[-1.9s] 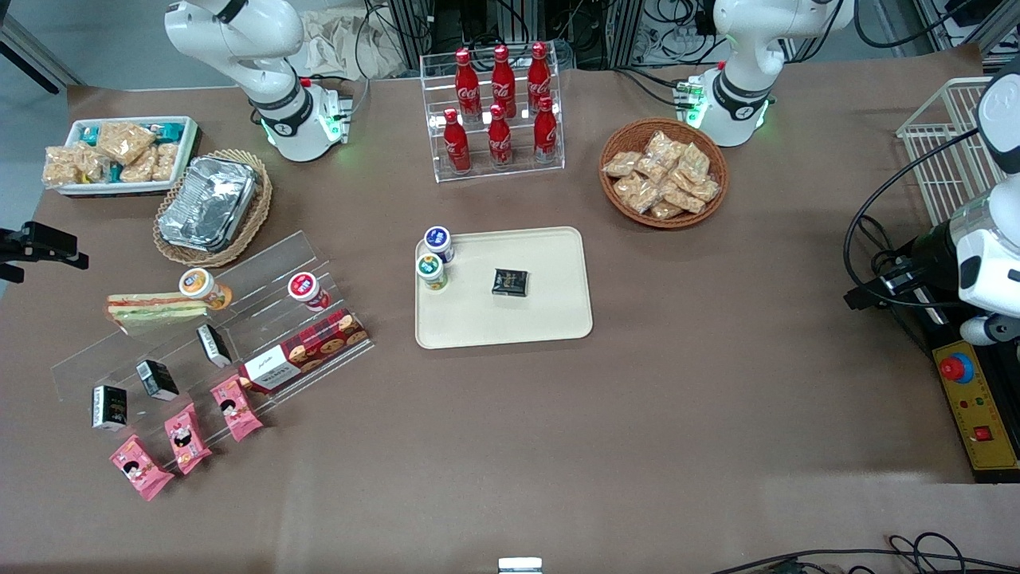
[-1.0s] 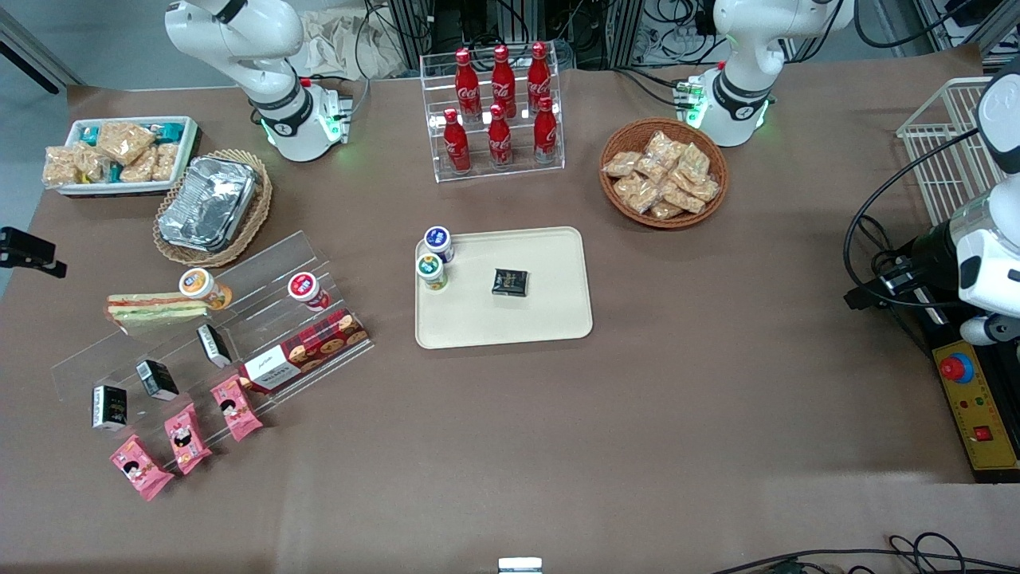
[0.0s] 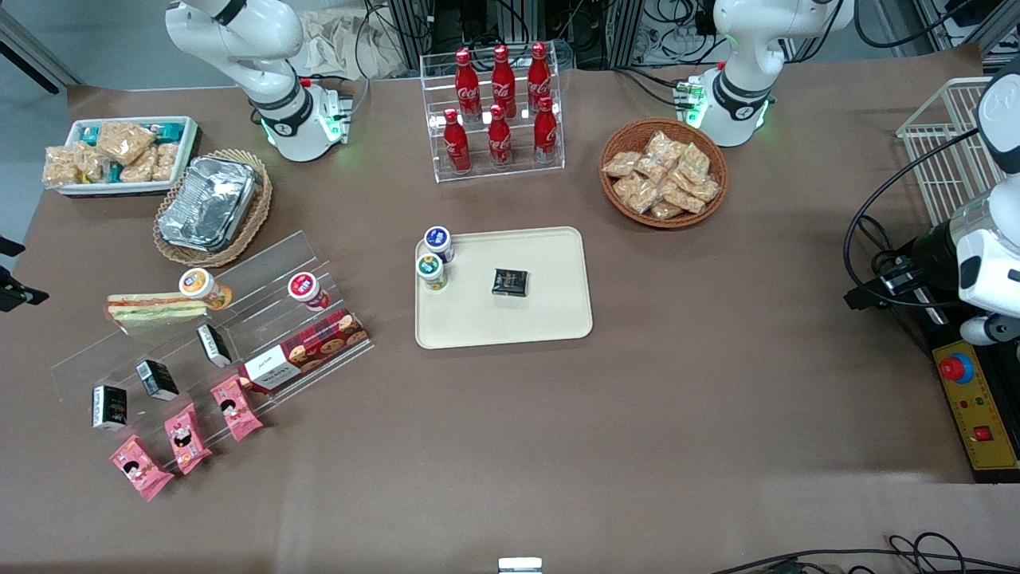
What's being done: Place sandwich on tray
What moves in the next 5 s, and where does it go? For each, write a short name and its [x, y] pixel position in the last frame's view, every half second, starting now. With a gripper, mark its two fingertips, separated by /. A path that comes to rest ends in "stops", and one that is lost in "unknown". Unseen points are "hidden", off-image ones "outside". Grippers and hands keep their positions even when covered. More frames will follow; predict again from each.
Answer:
wrapped sandwich: [156, 308] [156, 308] [156, 308] [156, 308] [156, 308] [156, 307] [155, 306] [141, 301] [100, 288] [189, 298] [293, 310]
gripper: [23, 254]/[44, 299] [34, 278]/[42, 326] [76, 285]/[75, 333] [110, 285]/[103, 331] [144, 293]/[136, 337] [151, 292]/[146, 335] [147, 300]/[146, 328] [145, 306]/[145, 323] [83, 294]/[84, 305] [129, 305]/[130, 318] [278, 321]/[278, 334]

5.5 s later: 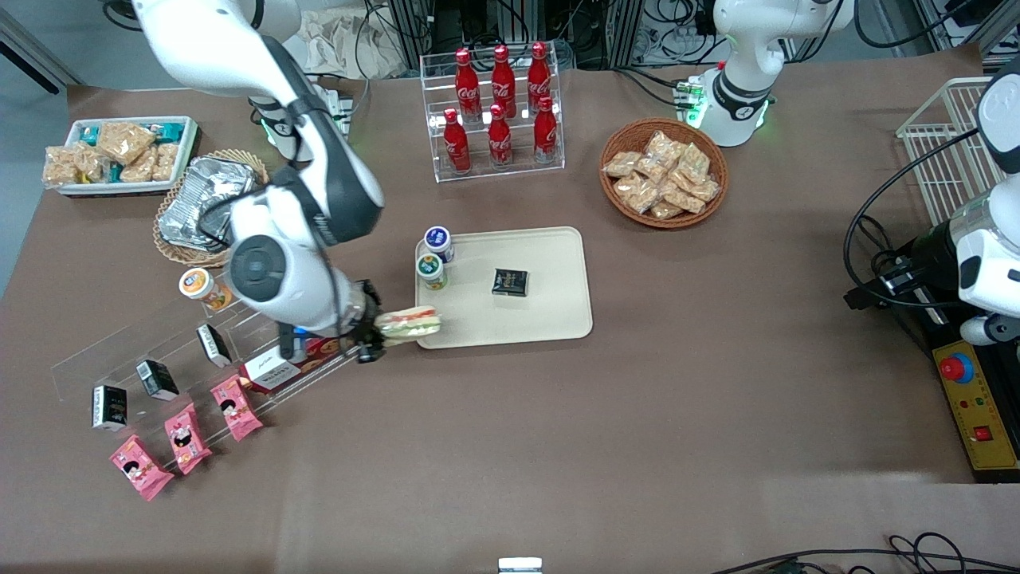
wrapped sandwich: [405, 324] [439, 319] [473, 314] [502, 309] stops
gripper: [387, 326]/[388, 338] [459, 319]/[460, 329] [486, 309]/[487, 319] [493, 305]/[494, 314] [492, 298]/[494, 323] [484, 296]/[488, 334] [446, 274]/[459, 316] [338, 264]/[372, 297] [260, 279]/[307, 298] [169, 300]/[222, 302] [107, 306]/[163, 301]

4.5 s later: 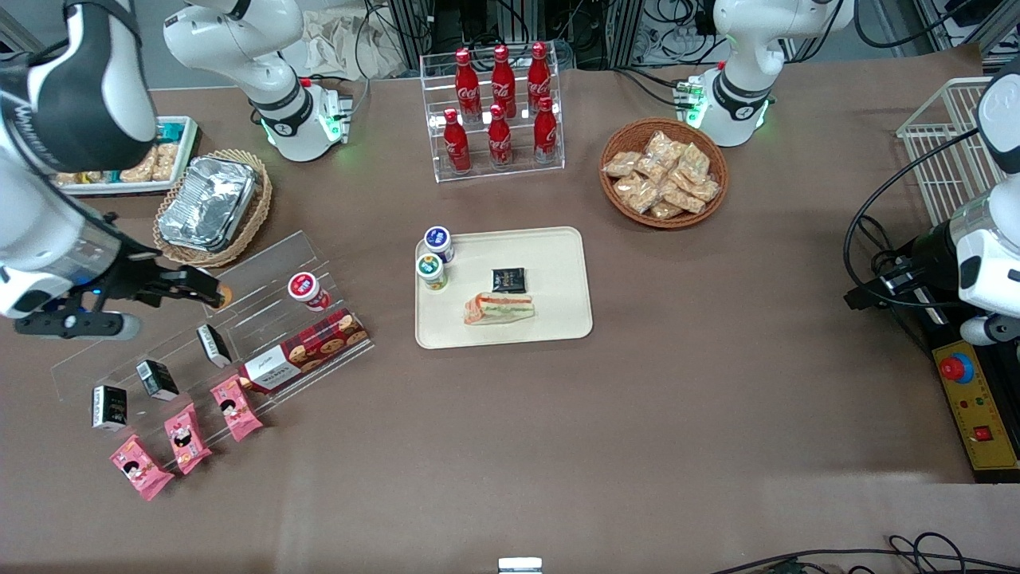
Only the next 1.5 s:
gripper: [162, 301]/[216, 302] [105, 306]/[161, 301] [68, 305]/[125, 301] [46, 304]/[102, 299]

